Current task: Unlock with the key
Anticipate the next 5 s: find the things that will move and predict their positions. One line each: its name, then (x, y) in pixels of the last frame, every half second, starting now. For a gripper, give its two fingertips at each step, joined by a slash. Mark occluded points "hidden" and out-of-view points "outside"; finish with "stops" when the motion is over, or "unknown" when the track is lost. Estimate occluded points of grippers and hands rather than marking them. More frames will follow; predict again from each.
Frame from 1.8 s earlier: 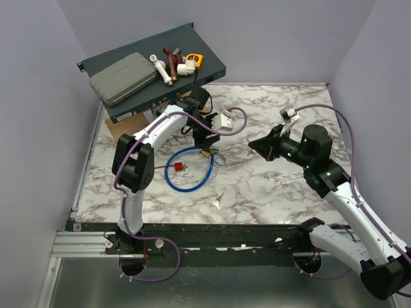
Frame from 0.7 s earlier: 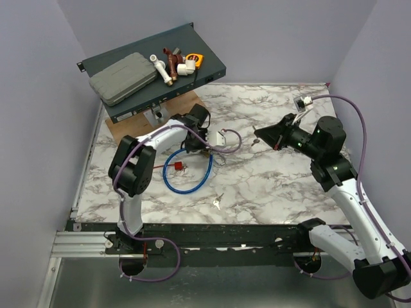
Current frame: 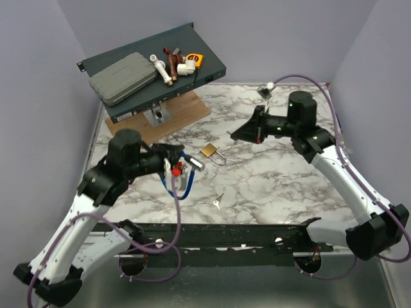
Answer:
blue cable lock: (180, 175) (186, 168) (189, 169) (191, 170) (191, 171) stops
small keys on a ring: (231, 137) (229, 169) (227, 169) (223, 172) (220, 176) (220, 175) (220, 175) (219, 175) (218, 174) stops
robot's left gripper: (185, 147)/(185, 149) (191, 150)/(191, 151) (192, 148)/(193, 149) (191, 150)/(192, 151) (191, 151)/(191, 153) stops
robot's right gripper: (231, 135)/(231, 135) (227, 160)/(227, 160) (227, 161)/(227, 161) (221, 168)/(221, 168) (217, 172)/(217, 172) (217, 171)/(217, 171) (217, 171)/(217, 171) (216, 171)/(216, 171) (216, 170)/(216, 170) (212, 167)/(212, 167) (211, 166)/(216, 160)

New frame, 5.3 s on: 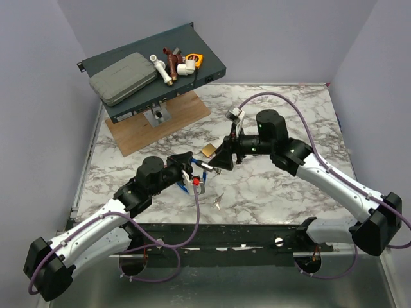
blue cable lock: (190, 174) (189, 175) (189, 175) (190, 174) (183, 180) (187, 181) (186, 183) stops
small keys on a ring: (217, 171) (214, 173) (211, 170) (218, 176) (220, 180) (219, 175) (220, 176) (219, 181) (219, 184) stops
red padlock with thin cable: hidden hidden hidden (172, 158) (173, 158) (173, 158) (173, 161) (173, 164) stops
robot's left gripper: (192, 154)/(193, 156) (192, 156)/(193, 157) (193, 153)/(194, 157) (199, 154)/(201, 176) (196, 173)/(196, 174) (196, 173)/(196, 174) (195, 175)/(195, 176) (193, 179)/(193, 180) stops
robot's right gripper: (208, 163)/(215, 152) (203, 171)/(207, 162) (205, 170)/(206, 167) (207, 174)/(208, 169) (205, 178)/(206, 174) (218, 172)/(220, 164) (219, 179)/(224, 164) (220, 186)/(225, 167) (219, 186)/(222, 172) (217, 184)/(219, 174) (217, 182)/(217, 180)

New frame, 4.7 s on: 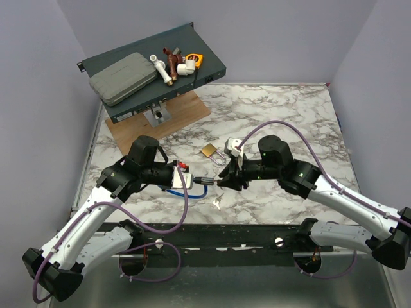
blue cable lock: (184, 185) (184, 185) (183, 183) (187, 172) (191, 161) (194, 154) (191, 162) (188, 170) (185, 176) (180, 178) (172, 181)
small keys on a ring: (218, 184) (219, 185) (218, 181) (221, 168) (225, 155) (225, 147) (213, 166) (200, 184) (195, 192) (189, 192) (162, 209)
robot's left gripper: (193, 180)/(193, 181) (193, 179)/(193, 181) (193, 177)/(193, 178) (192, 161)/(192, 163) (195, 150)/(195, 152) (201, 140)/(201, 141) (185, 153)/(185, 155) (172, 157)/(171, 168) (165, 146)/(167, 164) (154, 155)/(158, 177) (143, 156)/(149, 178)
robot's right gripper: (217, 183)/(218, 176) (217, 182)/(217, 181) (214, 180)/(214, 180) (214, 160)/(214, 160) (217, 154)/(217, 154) (227, 136)/(226, 133) (235, 127)/(249, 127) (226, 165)/(240, 162) (218, 191)/(230, 183) (218, 196)/(230, 188) (218, 201)/(229, 193)

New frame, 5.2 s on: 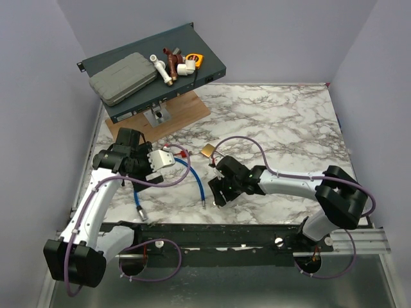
small keys on a ring: (146, 223) (109, 225) stops
silver keys: (218, 202) (221, 203) (223, 202) (222, 200) (221, 190) (217, 181) (210, 174) (208, 171) (210, 171) (211, 171) hidden
robot's left gripper: (140, 161)/(148, 184) (136, 156)/(147, 177) (136, 157)/(148, 177) (135, 158)/(148, 178) (136, 149)/(148, 171) (187, 163)/(185, 190) (208, 162)/(207, 184) (211, 172)/(211, 179) (210, 172)/(210, 172) (207, 172)/(207, 172) (206, 168)/(206, 168)
robot's right gripper: (216, 202)/(227, 194) (215, 200)/(223, 195) (224, 195)/(228, 192) (225, 196)/(228, 194) (226, 189)/(226, 189) (212, 175)/(212, 175) (207, 169)/(207, 169) (209, 167)/(209, 167) (211, 169)/(212, 169) (216, 167)/(216, 167) (216, 173)/(220, 166)

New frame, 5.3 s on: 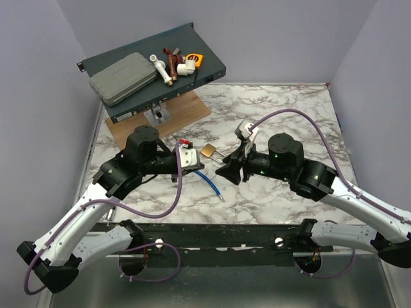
robot's left gripper: (205, 167)/(205, 167) (195, 176)/(195, 188) (179, 178)/(175, 194) (178, 172)/(176, 179) (180, 178)/(176, 184) (180, 182)/(178, 184) (181, 184)/(181, 184) (198, 164)/(195, 170) (160, 145)/(167, 167) (156, 174)/(167, 191) (155, 173)/(166, 189)
robot's right gripper: (216, 171)/(222, 160) (219, 176)/(230, 162) (224, 170)/(236, 158) (226, 164)/(238, 153) (228, 160)/(239, 150) (230, 158)/(241, 149) (235, 155)/(244, 148) (235, 156)/(248, 147) (204, 181)/(217, 170) (181, 181)/(191, 171) (175, 184)/(183, 176)

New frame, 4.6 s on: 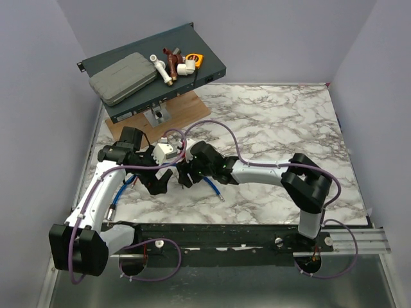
silver keys: (180, 183) hidden hidden (187, 185) (191, 172) (194, 167) (211, 162) (238, 159) (267, 154) (282, 146) (284, 142)
robot's left gripper: (156, 174)/(167, 191) (154, 172)/(166, 189) (153, 167)/(166, 183) (155, 167)/(167, 184) (181, 161)/(183, 182) (191, 160)/(187, 183) (189, 150)/(191, 174) (199, 141)/(194, 163) (220, 147)/(213, 164) (216, 160)/(211, 169) (219, 158)/(217, 163)
robot's right gripper: (179, 181)/(188, 172) (175, 184)/(183, 176) (179, 180)/(180, 179) (186, 182)/(186, 182) (189, 169)/(189, 169) (196, 167)/(196, 167) (209, 161)/(209, 161) (239, 153)/(239, 153) (266, 147)/(267, 147) (286, 137)/(286, 137) (285, 134)/(286, 134)

